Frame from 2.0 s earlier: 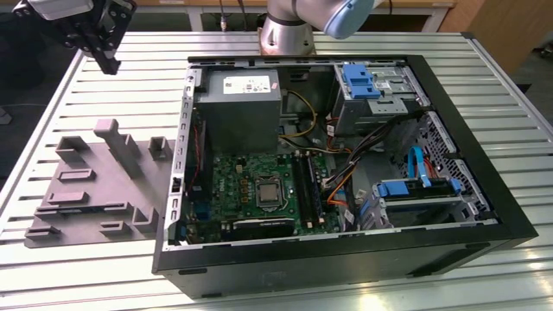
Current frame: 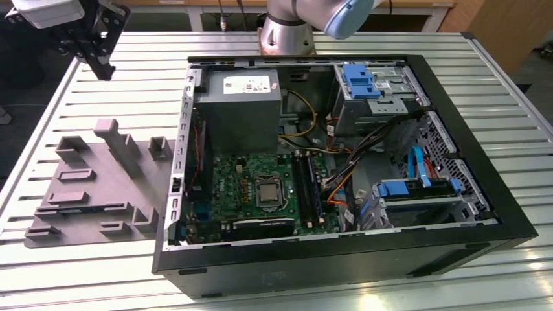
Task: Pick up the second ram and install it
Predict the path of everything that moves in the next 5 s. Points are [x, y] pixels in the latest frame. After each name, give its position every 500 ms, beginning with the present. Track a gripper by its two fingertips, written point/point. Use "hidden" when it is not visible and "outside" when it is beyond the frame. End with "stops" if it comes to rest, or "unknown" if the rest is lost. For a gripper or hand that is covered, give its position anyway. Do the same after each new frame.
gripper: [109, 77]/[108, 77] [107, 79]/[107, 79] [104, 81]/[104, 81] [101, 82]/[100, 82] [96, 82]/[96, 82] [92, 83]/[91, 83] [88, 83]/[87, 83] [85, 84]/[84, 84] [82, 84]/[81, 84] [79, 84]/[79, 84] [76, 85]/[76, 85]

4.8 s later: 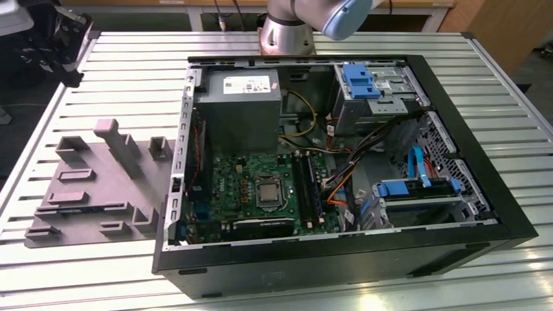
gripper: [77, 84]/[77, 84] [74, 85]/[74, 85] [71, 85]/[71, 85] [68, 85]/[67, 85] [64, 86]/[64, 86] [61, 86]/[60, 86] [58, 87]/[57, 87] [55, 87]/[55, 87] [54, 89]/[54, 89] [54, 92]/[54, 92] [54, 95]/[53, 95]

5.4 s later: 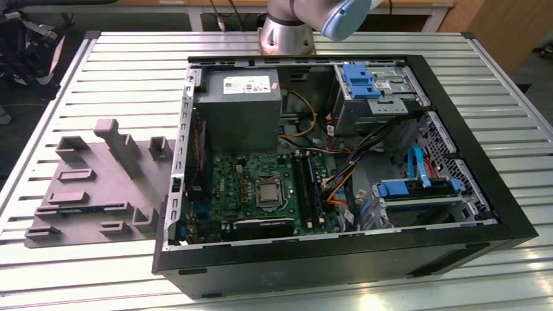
gripper: [54, 97]/[53, 97] [53, 99]/[53, 99] [53, 101]/[52, 101] [53, 102]/[52, 102] [53, 104]/[53, 104] [53, 106]/[53, 106] [53, 109]/[53, 109] [53, 111]/[53, 111] [53, 114]/[52, 114] [53, 117]/[52, 117] [53, 120]/[52, 120]

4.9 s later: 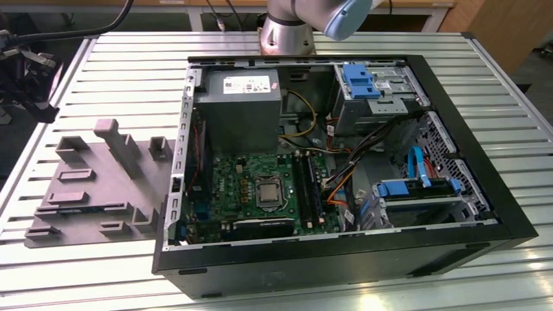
gripper: [53, 120]/[52, 120] [53, 122]/[52, 122] [53, 125]/[52, 125] [52, 129]/[52, 129] [52, 132]/[52, 132] [52, 136]/[52, 136] [52, 139]/[52, 139] [52, 142]/[52, 142] [52, 145]/[51, 145] stops

